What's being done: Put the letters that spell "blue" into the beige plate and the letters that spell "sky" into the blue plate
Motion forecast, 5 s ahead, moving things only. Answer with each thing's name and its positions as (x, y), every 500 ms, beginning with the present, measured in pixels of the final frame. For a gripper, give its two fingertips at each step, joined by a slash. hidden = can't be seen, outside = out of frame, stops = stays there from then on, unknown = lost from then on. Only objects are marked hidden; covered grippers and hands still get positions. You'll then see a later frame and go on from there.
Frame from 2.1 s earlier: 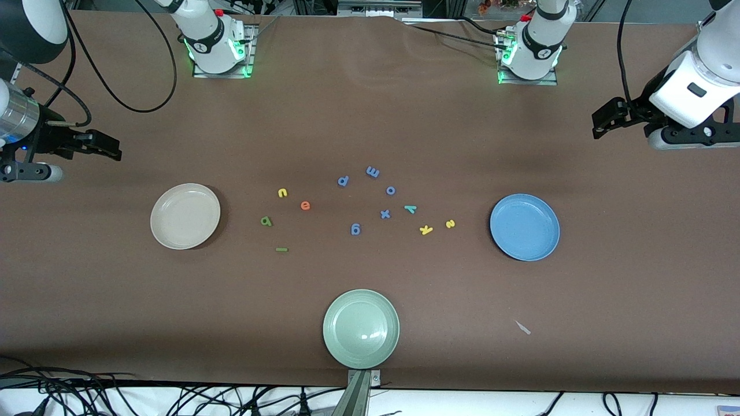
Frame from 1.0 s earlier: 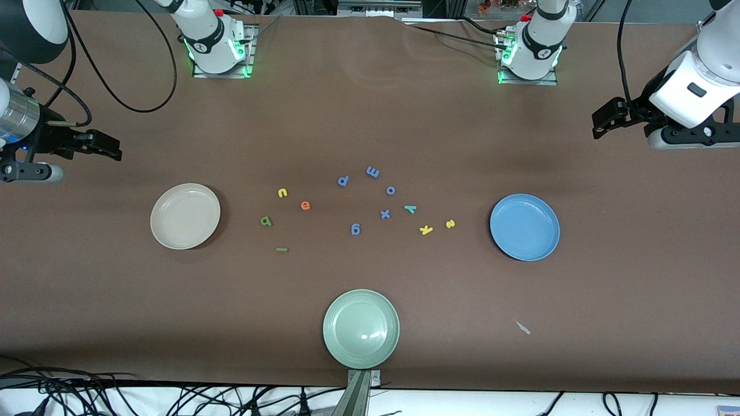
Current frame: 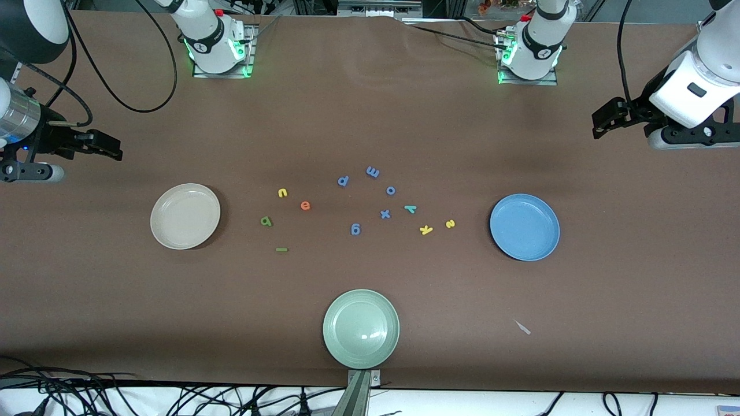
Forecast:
robot's left gripper: (596, 134)/(643, 132) (596, 134)/(643, 132) (581, 130)/(628, 131) (539, 136)/(581, 140) (478, 178)/(513, 186) (437, 199)/(465, 216) (412, 210)/(435, 231) (412, 214)/(431, 237) (416, 219)/(429, 235) (422, 228)/(428, 235) (432, 232)/(437, 239)
robot's right gripper: (76, 156)/(119, 157) (79, 157)/(123, 157) (103, 167)/(145, 166) (167, 202)/(204, 196) (201, 222)/(234, 214) (232, 226)/(262, 217) (248, 225)/(276, 213) (248, 227)/(274, 214) (255, 225)/(270, 217) (259, 224)/(267, 220) (252, 226)/(260, 222)

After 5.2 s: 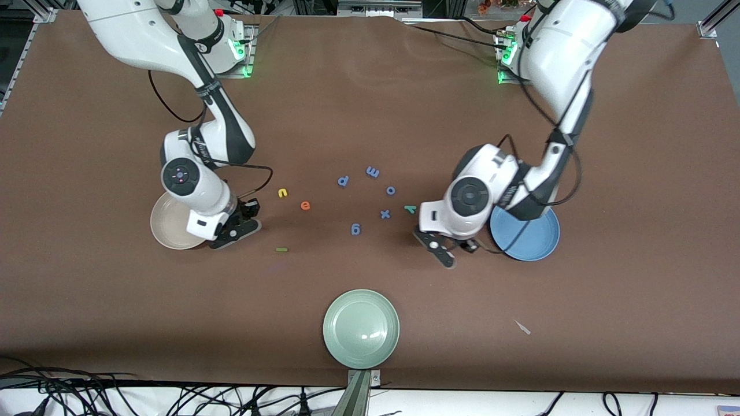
robot's left gripper: (452, 234)/(458, 240) (522, 227)/(530, 232) (524, 219)/(531, 223) (515, 217)/(533, 229) (461, 207)/(491, 218) (442, 221)/(474, 221) (439, 227)/(466, 225) (442, 226)/(459, 224) (446, 226)/(455, 225) (475, 225)/(484, 225) (503, 227)/(516, 229)
robot's right gripper: (241, 225)/(249, 221) (200, 216)/(208, 213) (184, 216)/(202, 209) (218, 211)/(249, 203) (247, 206)/(277, 200) (262, 195)/(290, 187) (268, 195)/(295, 187) (277, 195)/(286, 192) (267, 203)/(275, 201) (207, 216)/(216, 213) (182, 219)/(203, 211)

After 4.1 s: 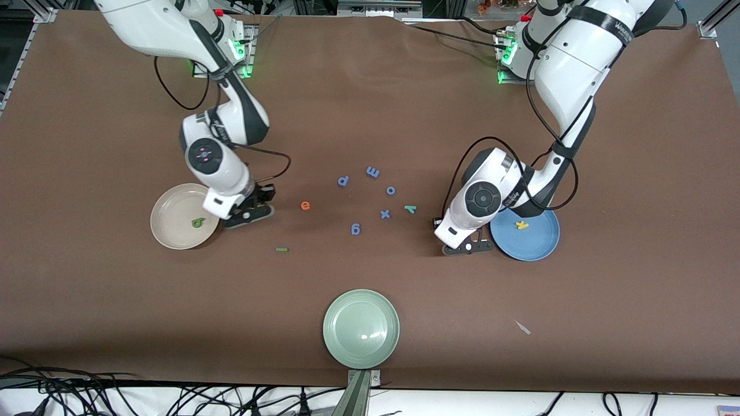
orange letter e: (305, 206) (305, 206) (305, 206) (305, 206) (305, 206) (305, 206) (305, 206) (305, 206) (304, 209) (302, 216) (301, 223)
robot's left gripper: (448, 225)/(456, 224) (485, 226)/(494, 226) (500, 226)/(517, 229) (458, 217)/(490, 216) (417, 214)/(444, 200) (401, 217)/(422, 197) (404, 218)/(423, 197) (404, 215)/(420, 198) (406, 212)/(415, 203) (418, 217)/(424, 211) (474, 223)/(483, 220)
robot's right gripper: (257, 207)/(264, 204) (197, 217)/(205, 213) (185, 220)/(210, 211) (227, 220)/(257, 211) (270, 213)/(300, 207) (292, 208)/(321, 202) (291, 205)/(319, 199) (299, 204)/(312, 201) (295, 208)/(302, 207) (256, 215)/(264, 213) (257, 220)/(283, 215)

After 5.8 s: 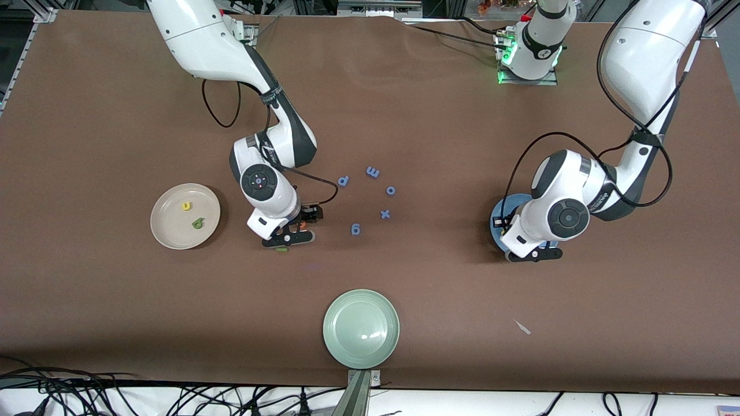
orange letter e: (301, 224) (301, 224) (301, 224) (301, 224) (302, 225) (299, 228) (284, 231) (229, 224) (198, 215) (199, 213) hidden
robot's left gripper: (505, 220)/(514, 219) (496, 221)/(522, 220) (516, 219)/(555, 220) (567, 177)/(614, 184) (599, 154)/(648, 162) (600, 144)/(647, 151) stops
robot's right gripper: (285, 224)/(314, 220) (291, 223)/(313, 220) (295, 221)/(313, 219) (294, 222)/(312, 220) (297, 222)/(309, 221) (297, 225)/(306, 224) (277, 227)/(286, 225) (222, 221)/(231, 218) (185, 215)/(196, 211) (192, 224)/(221, 209) (246, 237)/(268, 212)

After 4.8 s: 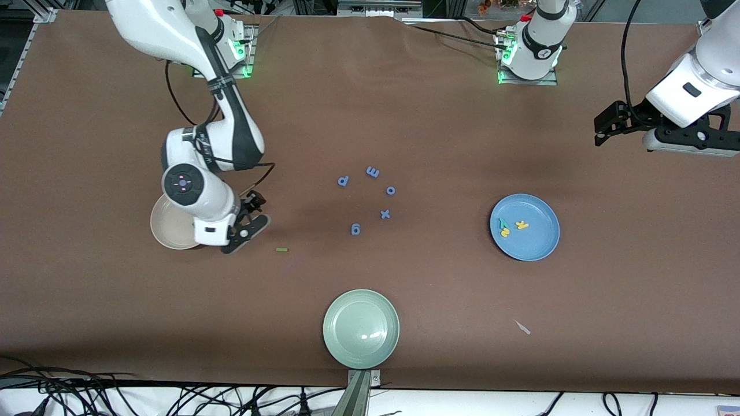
green letter l: (281, 248) (281, 248) hidden hidden hidden hidden hidden hidden hidden (188, 218) (188, 218)
robot's right gripper: (230, 231)/(257, 210) (263, 244)/(278, 217) (279, 257)/(288, 228) (281, 264)/(288, 235) (279, 260)/(283, 245) (281, 255)/(281, 252) (242, 254)/(243, 252) (199, 231)/(200, 229) (181, 223)/(188, 211) (172, 241)/(188, 215) (161, 243)/(183, 218)

